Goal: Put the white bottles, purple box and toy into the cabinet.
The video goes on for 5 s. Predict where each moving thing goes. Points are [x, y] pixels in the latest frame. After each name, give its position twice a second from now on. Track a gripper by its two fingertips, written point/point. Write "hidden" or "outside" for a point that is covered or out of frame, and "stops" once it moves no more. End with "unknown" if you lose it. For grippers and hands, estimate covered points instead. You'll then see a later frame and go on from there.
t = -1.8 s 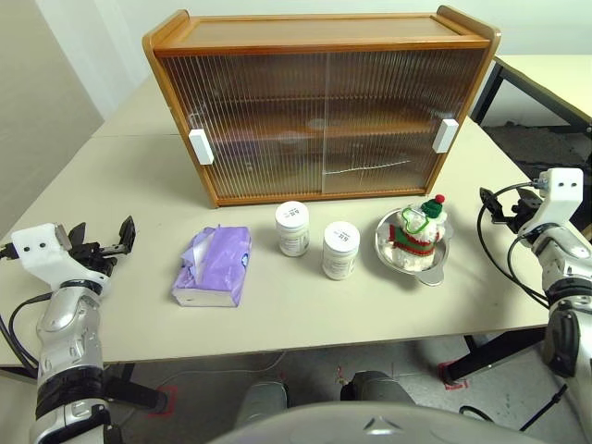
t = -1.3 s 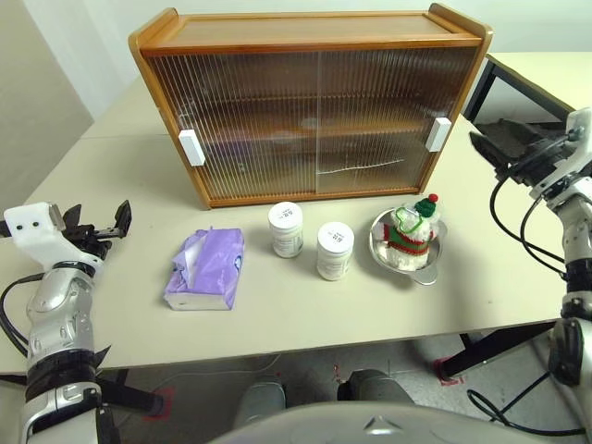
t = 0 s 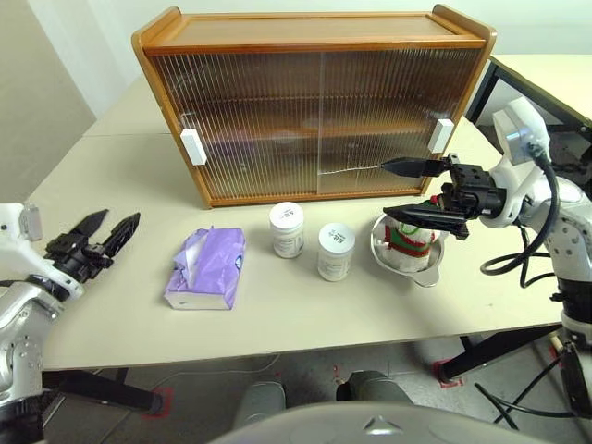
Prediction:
ribbed glass sliding door with white handle: [242, 127] [242, 127] [242, 127] [242, 127] [242, 127] [242, 127] [242, 127] [243, 127] [259, 126] [283, 125] [311, 124]
left gripper: [108, 209]/[140, 213] [125, 239]/[152, 257] [143, 269]/[165, 301] [169, 270]/[184, 312] [188, 256]/[202, 298] [174, 204]/[190, 228] [161, 157]/[175, 163] [174, 149]/[179, 152] [192, 145]/[196, 148] [216, 145]/[220, 148] [245, 144]/[248, 147]

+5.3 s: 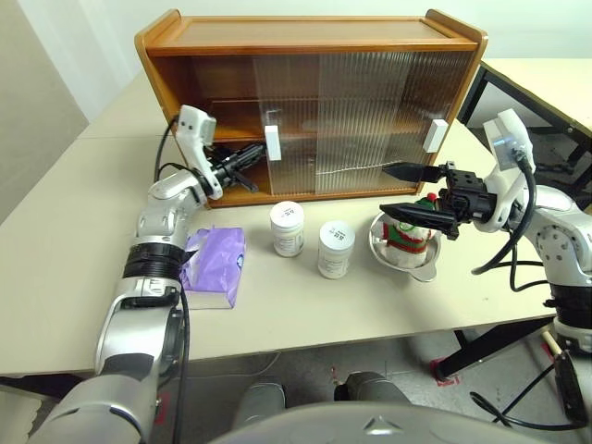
ribbed glass sliding door with white handle: [328, 123] [351, 122] [359, 121] stops
purple tissue pack: [201, 271] [201, 271] [201, 271] [201, 271] [201, 271] [201, 271] [199, 271] [191, 272] [189, 270] [188, 231] [188, 168]
left gripper: [263, 143]/[265, 146] [289, 143]/[292, 145] [291, 134]/[296, 139] [243, 133]/[258, 150] [192, 188]/[208, 225] [185, 259]/[182, 311] [184, 265]/[179, 320] [187, 264]/[186, 316] [184, 270]/[191, 300] [180, 235]/[195, 257] [177, 171]/[197, 194]
right gripper: [382, 169]/[379, 207] [382, 168]/[378, 206] [381, 167]/[377, 206] [378, 167]/[375, 205] [374, 166]/[373, 204] [373, 166]/[372, 202] stops

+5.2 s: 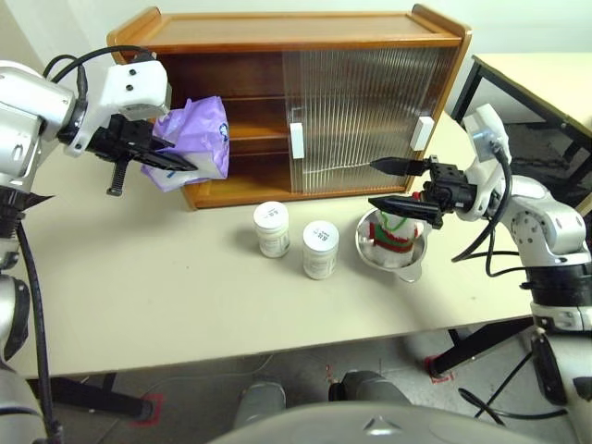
purple tissue pack: [188, 142] [204, 124] [210, 113] [214, 109] [217, 110] [220, 112] [226, 112] [228, 112] [228, 112] [230, 112] [229, 107]
left gripper: [176, 145]/[198, 169] [194, 126]/[213, 149] [204, 116]/[221, 136] [214, 105]/[229, 130] [224, 91]/[238, 125] [234, 76]/[247, 121] [240, 67]/[254, 115] [246, 88]/[258, 125] [251, 127]/[258, 139] [249, 134]/[253, 136] [234, 124]/[240, 126]

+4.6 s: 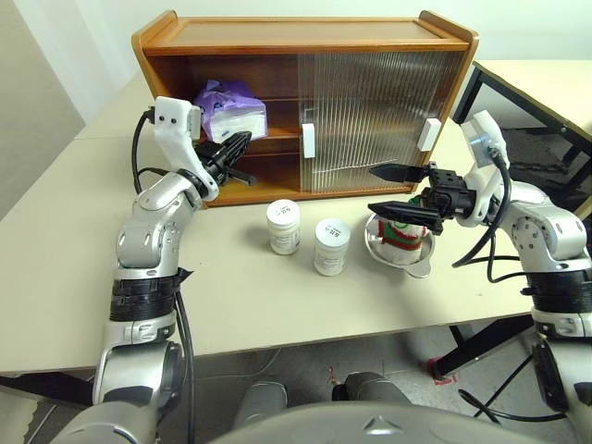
purple tissue pack: [230, 112] [228, 105] [221, 97] [215, 99] stops
white bottle: [280, 229] [280, 229] [280, 229] [280, 229] [280, 229] [280, 229] [280, 229] [280, 229] [280, 229] [277, 228] [256, 207]
left gripper: [247, 131]/[252, 133] [231, 122]/[237, 124] [219, 110]/[225, 111] [222, 132]/[244, 147] [226, 169]/[253, 196] [239, 193]/[263, 219] [253, 216]/[274, 242] [259, 221]/[280, 247] [265, 220]/[287, 245] [268, 222]/[289, 242] [247, 206]/[271, 218]

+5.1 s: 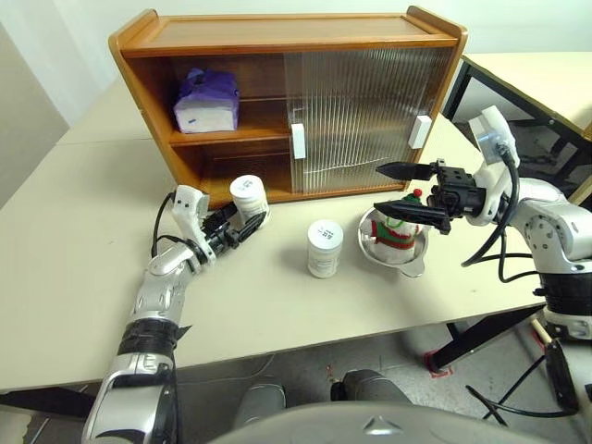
white bottle: [251, 202] [246, 178] [246, 170] [251, 167] [257, 166] [259, 166] [261, 166] [262, 166] [263, 166] [264, 166] [272, 165]
left gripper: [241, 202]/[266, 212] [236, 180]/[264, 186] [234, 173]/[262, 178] [237, 170]/[266, 174] [239, 170]/[267, 174] [232, 173]/[259, 177] [225, 176]/[250, 180] [229, 176]/[240, 177] [239, 173]/[247, 174] [246, 169]/[252, 170] [255, 166]/[261, 167]

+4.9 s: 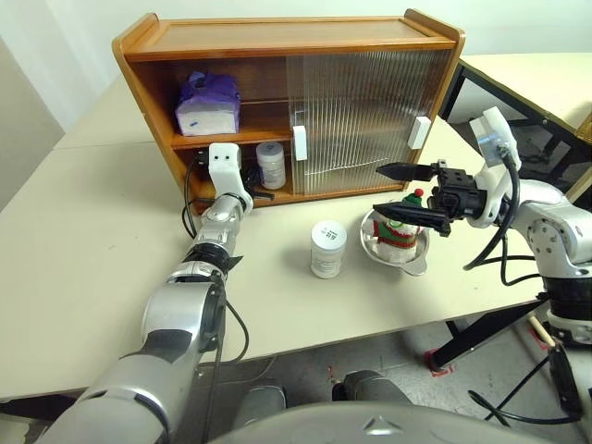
white bottle: [327, 250] [327, 250] [327, 250] [327, 250] [327, 250] [327, 250] [327, 250] [325, 248] [299, 224] [261, 192] [243, 176]
left gripper: [254, 166]/[260, 166] [260, 166]/[265, 167] [256, 171]/[267, 179] [269, 210]/[287, 236] [289, 238]/[302, 275] [305, 232]/[320, 268] [313, 233]/[328, 269] [317, 237]/[332, 266] [291, 218]/[311, 239] [251, 191]/[276, 200] [231, 177]/[259, 181]

